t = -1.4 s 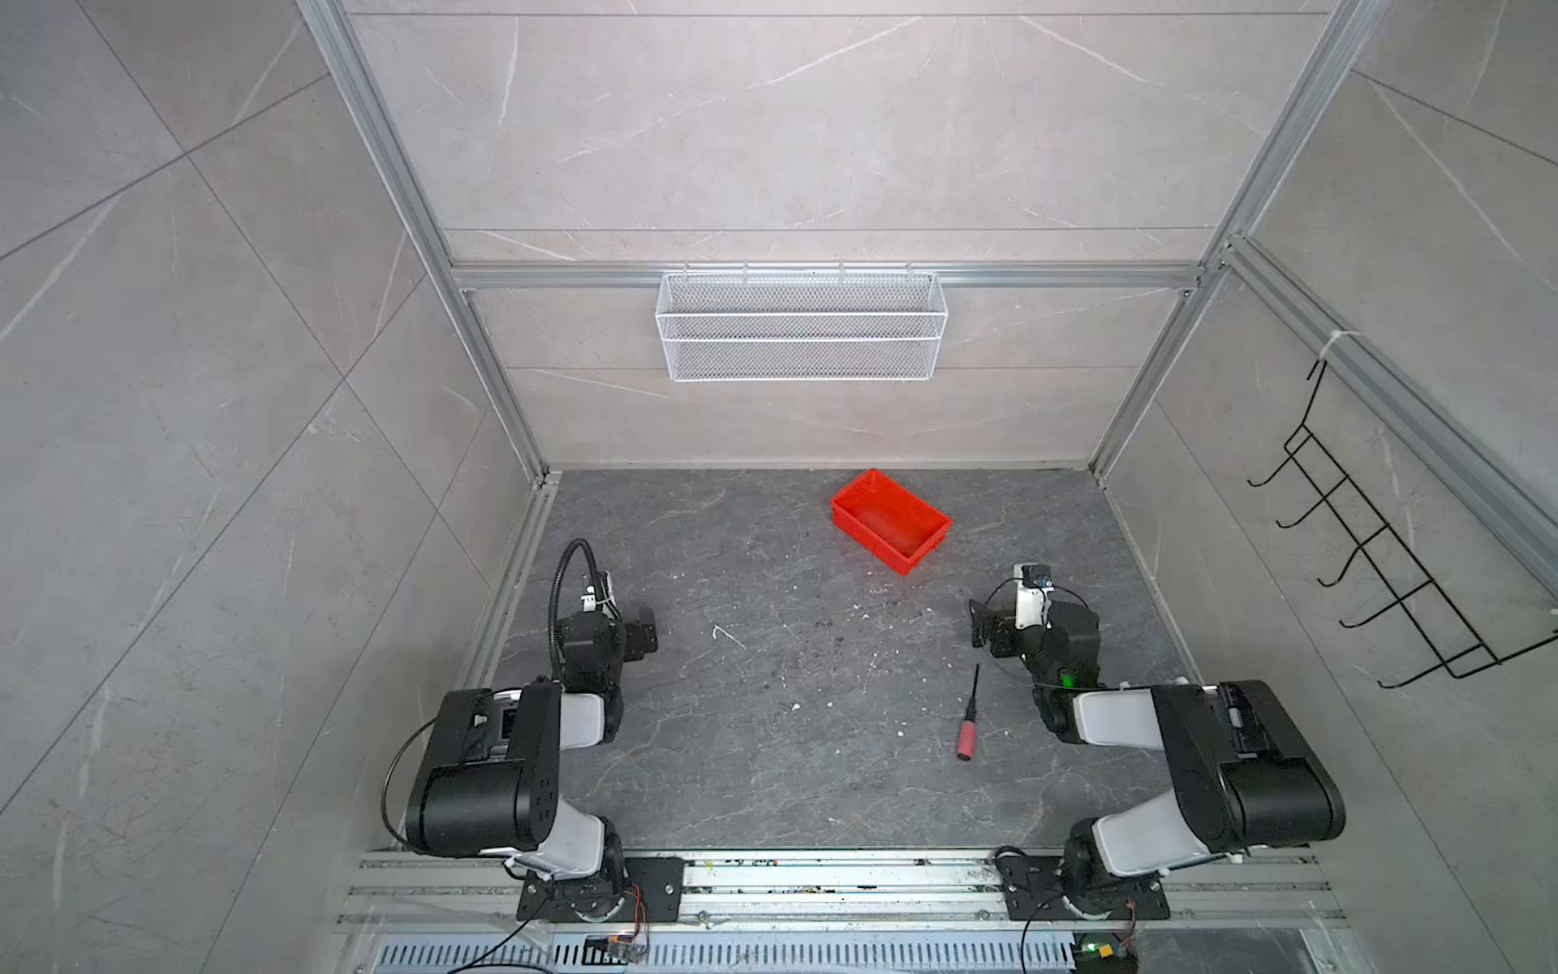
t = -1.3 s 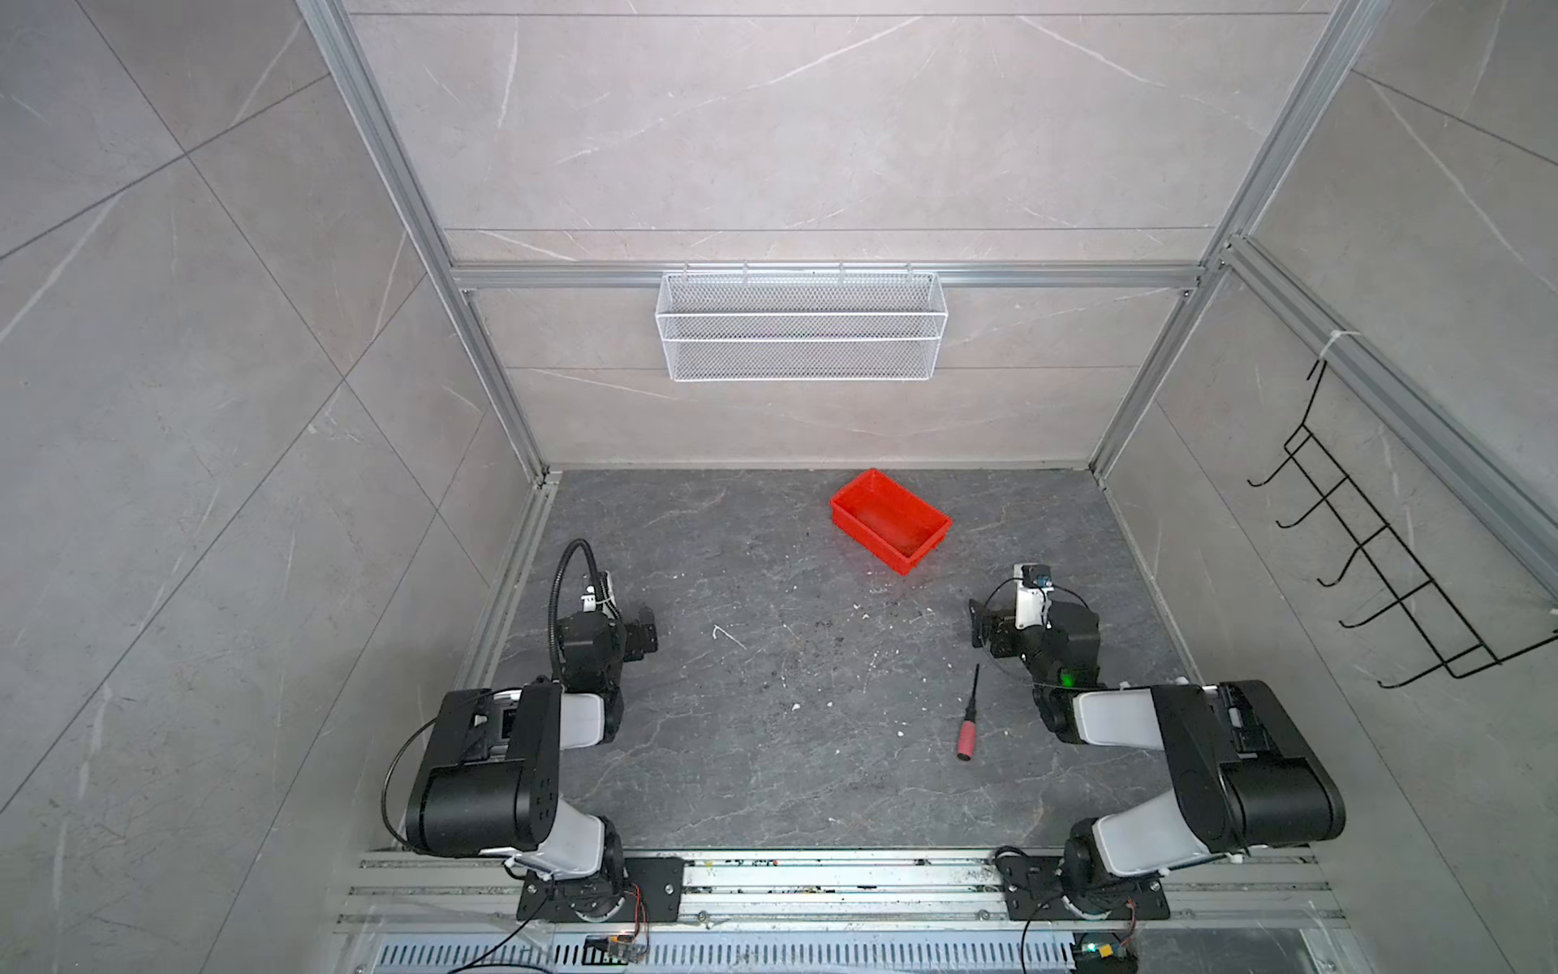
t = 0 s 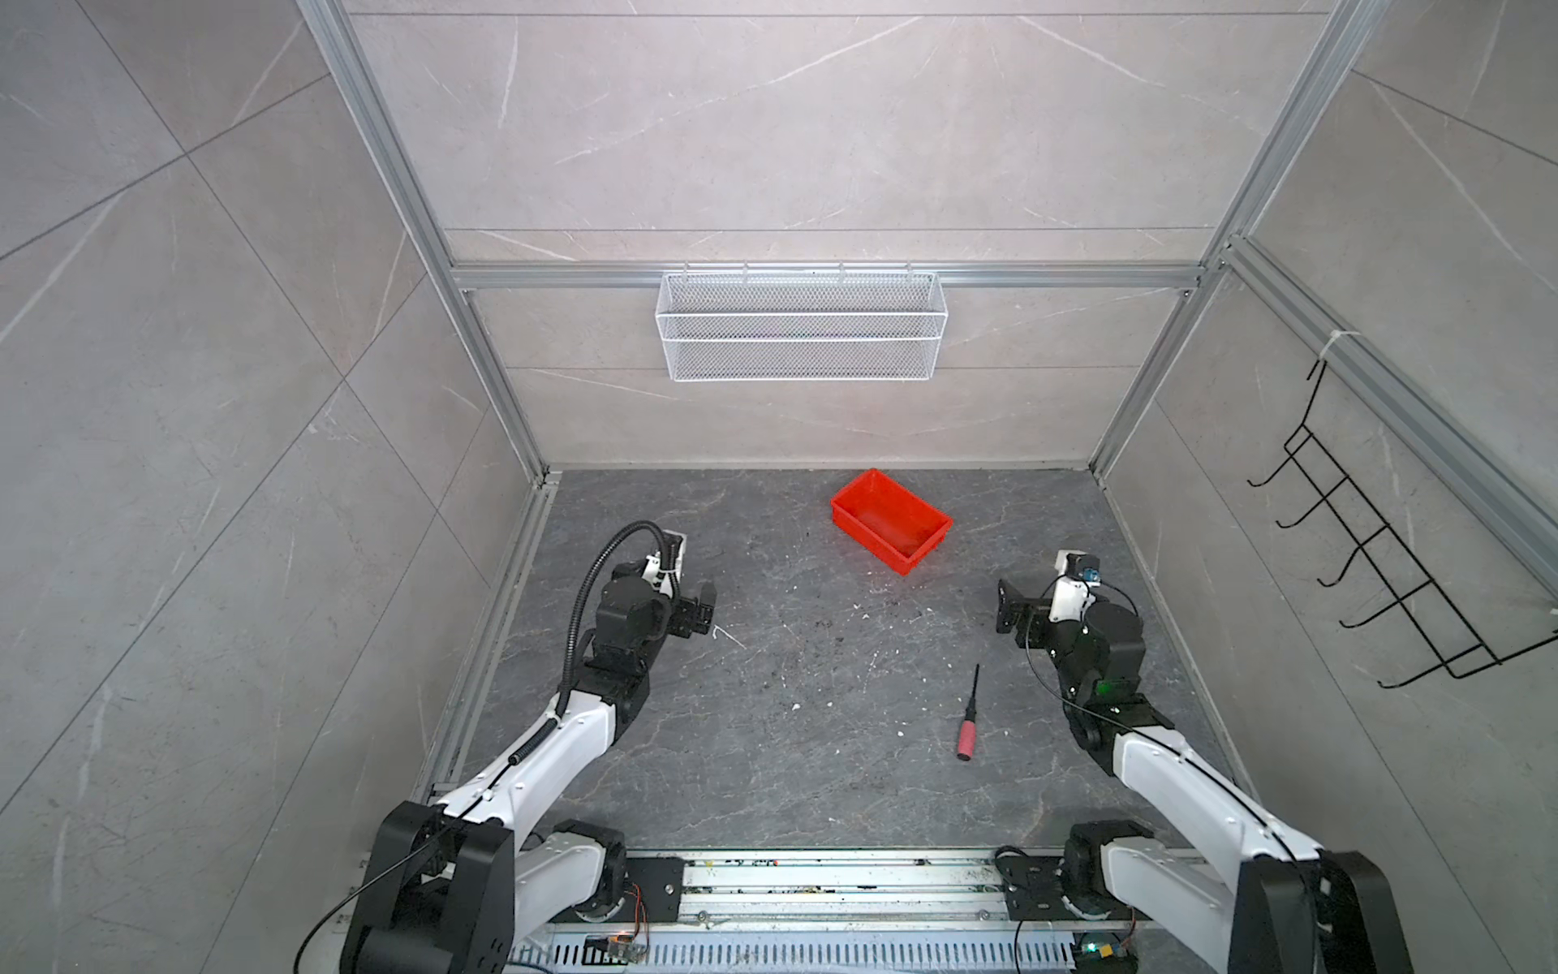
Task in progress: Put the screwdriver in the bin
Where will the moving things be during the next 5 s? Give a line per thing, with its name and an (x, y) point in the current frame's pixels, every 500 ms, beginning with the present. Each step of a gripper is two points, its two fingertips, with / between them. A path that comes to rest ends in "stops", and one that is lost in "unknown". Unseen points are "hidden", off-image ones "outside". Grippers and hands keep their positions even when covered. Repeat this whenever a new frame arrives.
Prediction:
red-handled screwdriver: (969, 716) (969, 716) (969, 716) hidden hidden hidden hidden hidden (893, 528) (878, 503) (884, 510)
left gripper: (711, 584)/(677, 584) (767, 650)/(741, 633) (794, 712)/(776, 686) (798, 731)/(781, 705) (802, 738)/(784, 711) (806, 739)/(786, 712) (808, 718)/(786, 693) (802, 688)/(778, 668) (807, 656)/(779, 641) (818, 633)/(787, 620) (820, 628)/(789, 616)
right gripper: (1001, 582)/(1035, 582) (998, 623)/(1028, 625) (962, 688)/(994, 694) (943, 722)/(979, 730) (946, 735)/(974, 740) (953, 735)/(970, 737) (938, 706)/(955, 708) (915, 658)/(932, 658) (903, 569)/(918, 564) (887, 525)/(900, 516) (891, 526)/(904, 517)

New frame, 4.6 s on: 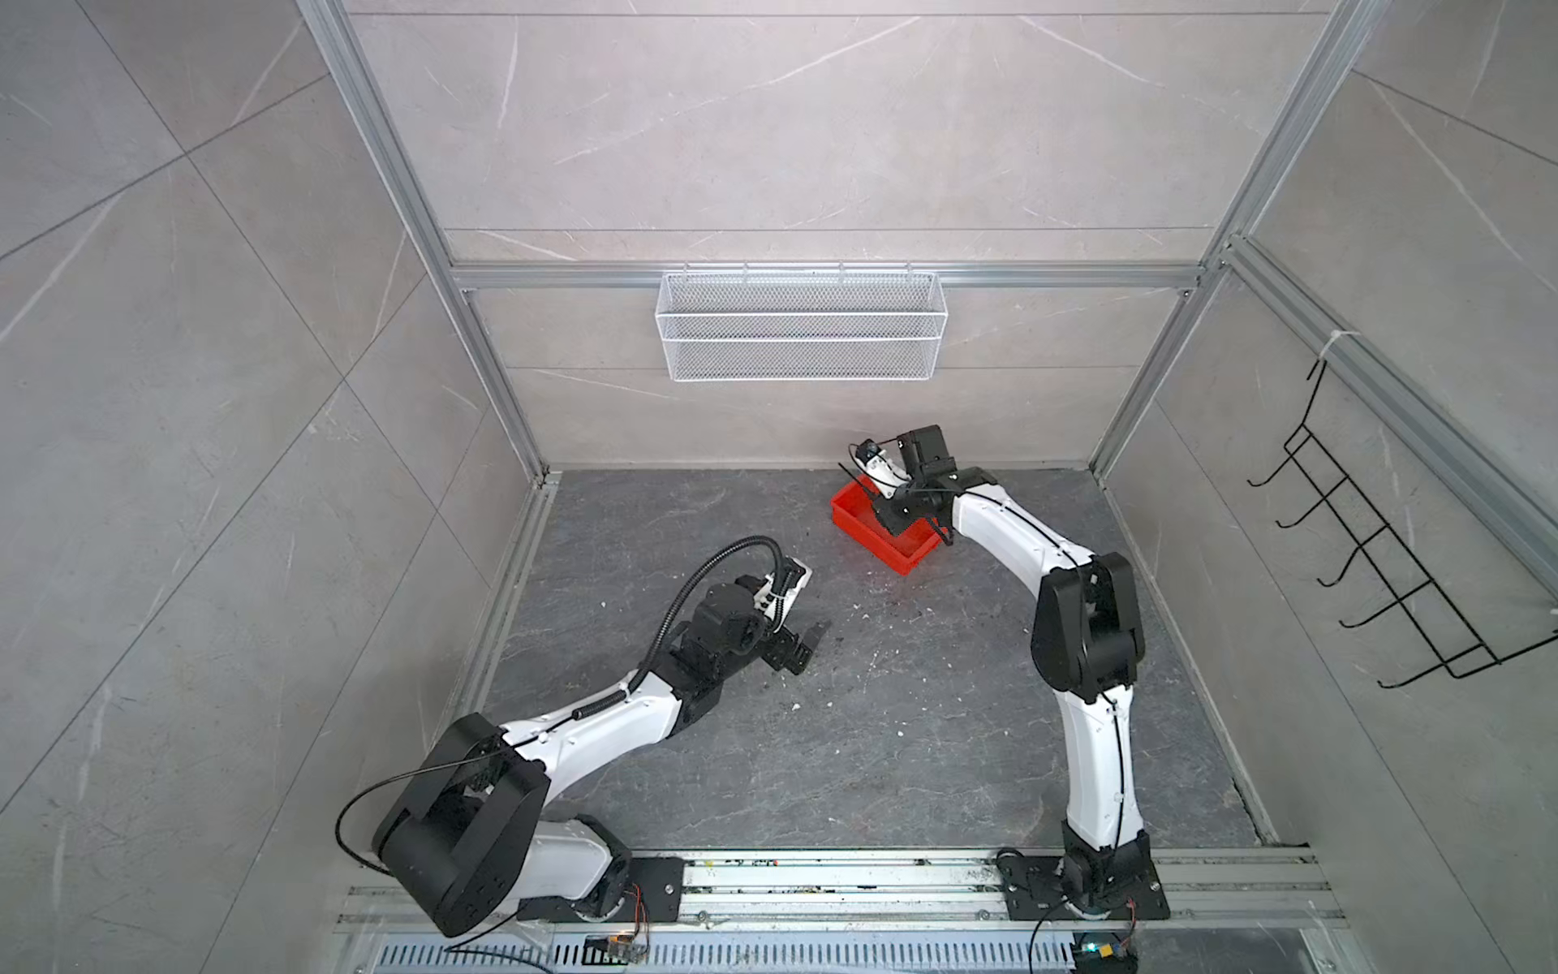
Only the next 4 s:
red-handled screwdriver: (874, 497) (886, 514) (896, 526) stops
left gripper: (820, 628)/(789, 616) (820, 628)/(789, 616) (820, 628)/(789, 616) (794, 625)/(763, 614) (755, 618)/(723, 611) (706, 609)/(674, 606) (665, 616)/(633, 614) (650, 614)/(619, 614) (650, 614)/(618, 614)
right gripper: (884, 519)/(896, 509) (893, 528)/(906, 519) (901, 538)/(913, 526) (908, 547)/(931, 527) (928, 553)/(953, 537) (949, 570)/(979, 560) (976, 616)/(1008, 614) (972, 606)/(1006, 605) (971, 604)/(1005, 604)

